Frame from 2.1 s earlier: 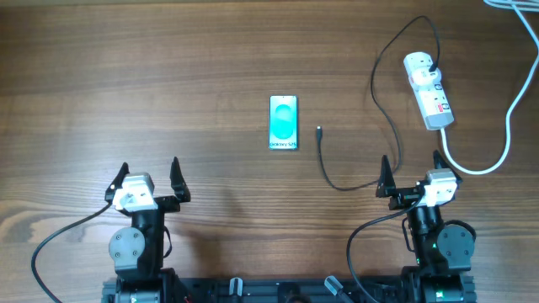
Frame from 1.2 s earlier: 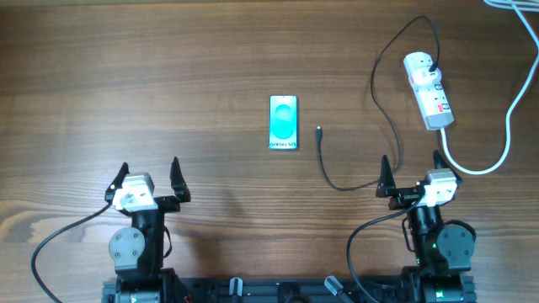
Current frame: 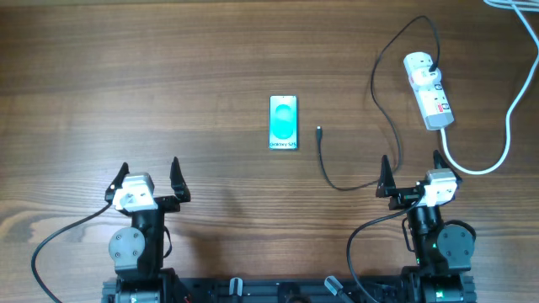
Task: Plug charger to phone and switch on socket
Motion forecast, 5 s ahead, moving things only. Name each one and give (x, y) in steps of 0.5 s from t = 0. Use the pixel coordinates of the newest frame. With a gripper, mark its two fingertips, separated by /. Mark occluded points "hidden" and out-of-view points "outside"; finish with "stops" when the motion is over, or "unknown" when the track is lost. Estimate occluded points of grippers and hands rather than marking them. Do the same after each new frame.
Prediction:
robot's left gripper: (129, 164)/(174, 159) (161, 153)/(203, 163) (183, 163)/(221, 207) (182, 123)/(213, 139) (225, 97)/(241, 112) (234, 97)/(280, 92) (251, 101)/(297, 98) (258, 118)/(299, 115) (264, 112)/(304, 110) (266, 126)/(304, 124) (262, 118)/(299, 111)

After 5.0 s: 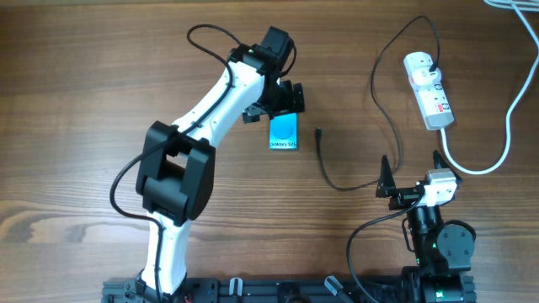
robot's left gripper: (262, 118)/(299, 111) (262, 125)/(298, 123) (265, 123)/(302, 122) (266, 122)/(302, 122) (266, 123)/(302, 124) (265, 123)/(302, 124) (268, 123)/(299, 124) stops

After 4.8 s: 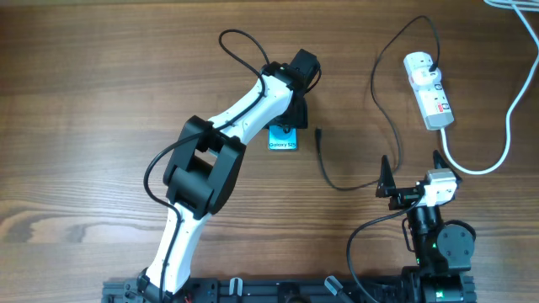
blue-screen smartphone: (282, 123) (286, 127) (285, 118) (285, 111) (287, 107) (285, 99) (278, 91) (272, 86) (272, 85) (272, 85) hidden
robot's left gripper: (270, 124)/(296, 125) (275, 129)/(300, 129) (281, 120)/(307, 113) (276, 116)/(297, 103) (280, 116)/(301, 101) (280, 109)/(296, 90) (269, 99)/(281, 75) (267, 98)/(278, 72) stops
robot's right gripper: (385, 157)/(433, 152) (385, 157)/(433, 152) (385, 157)/(433, 152) (385, 157)/(433, 152) (385, 157)/(433, 152) (385, 157)/(433, 152) (368, 163)/(404, 151) (381, 171)/(385, 156) (382, 122)/(418, 133) (304, 128)/(350, 129) (253, 99)/(301, 102)

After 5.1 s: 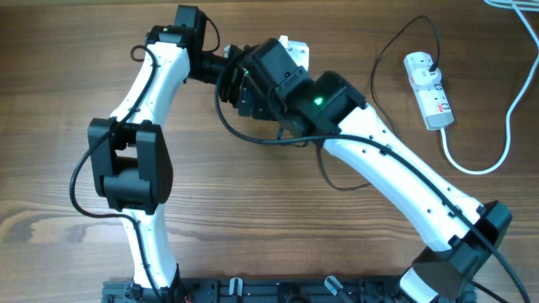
robot's left gripper: (268, 98)/(278, 70) (270, 99)/(280, 71) (272, 100)/(282, 71) (271, 101)/(282, 72) (271, 101)/(282, 72) (270, 100)/(281, 71) (271, 101)/(285, 62) (274, 96)/(285, 56) (279, 90)/(285, 56) (281, 87)/(286, 54) (282, 82)/(285, 59)
robot's right gripper: (249, 92)/(297, 97) (261, 88)/(298, 99) (260, 86)/(296, 96) (270, 85)/(296, 93) (258, 91)/(279, 95) (271, 93)/(272, 93) (274, 87)/(275, 87) (298, 89)/(299, 90) (287, 78)/(287, 79) (283, 76)/(283, 77) (281, 76)/(282, 77)

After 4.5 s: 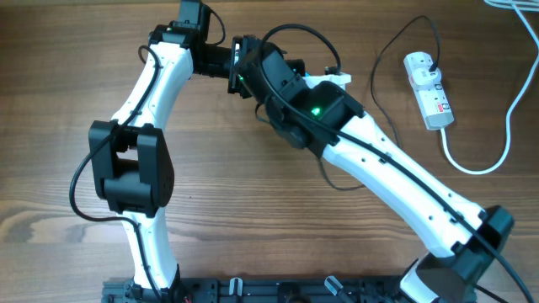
blue-screen smartphone: (295, 84) (294, 84) (293, 84) (291, 84) hidden hidden hidden (265, 87) (259, 89) (250, 88) (246, 87)
robot's left gripper: (281, 87)/(286, 54) (282, 82)/(285, 59) (281, 81)/(284, 62) (282, 79)/(284, 65) (282, 74)/(283, 70) (282, 74)/(282, 73) (270, 72)/(270, 71) (268, 81)/(268, 81) (262, 86)/(262, 86) (251, 86)/(251, 86) (249, 84)/(249, 83)
robot's right gripper: (283, 76)/(283, 77) (281, 76)/(282, 77) (279, 78)/(280, 80) (277, 76)/(278, 77) (275, 70)/(276, 77) (267, 57)/(276, 93) (283, 59)/(322, 92) (336, 109)/(389, 113) (322, 116)/(367, 115) (326, 138)/(348, 137) (319, 155)/(336, 154)

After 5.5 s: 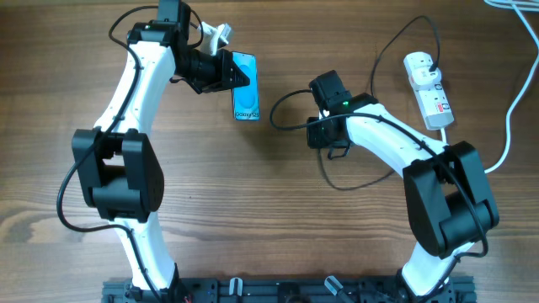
blue-screen smartphone: (245, 86) (245, 86) (245, 86) (245, 86) (245, 86) (245, 86) (245, 86) (249, 81) (256, 77) (269, 73) (283, 69)
black charger cable: (378, 104) (378, 104) (378, 104) (379, 104) (379, 104) (379, 104) (380, 104) (380, 105) (378, 105) (372, 104) (366, 103)
robot's left gripper: (247, 83)/(247, 83) (247, 83)/(247, 83) (247, 83)/(247, 83) (247, 83)/(247, 83) (247, 83)/(247, 83) (247, 83)/(247, 83) (247, 83)/(247, 83) (247, 82)/(247, 82) (264, 61)/(264, 61) (276, 55)/(276, 55) (292, 62)/(292, 62)
robot's right gripper: (315, 139)/(328, 139) (315, 138)/(327, 138) (317, 138)/(329, 139) (322, 139)/(328, 139) (323, 139)/(327, 140) (323, 140)/(327, 140) (324, 141)/(327, 141) (326, 141)/(326, 141) (322, 124)/(322, 124) (305, 135)/(306, 135) (294, 136)/(294, 136)

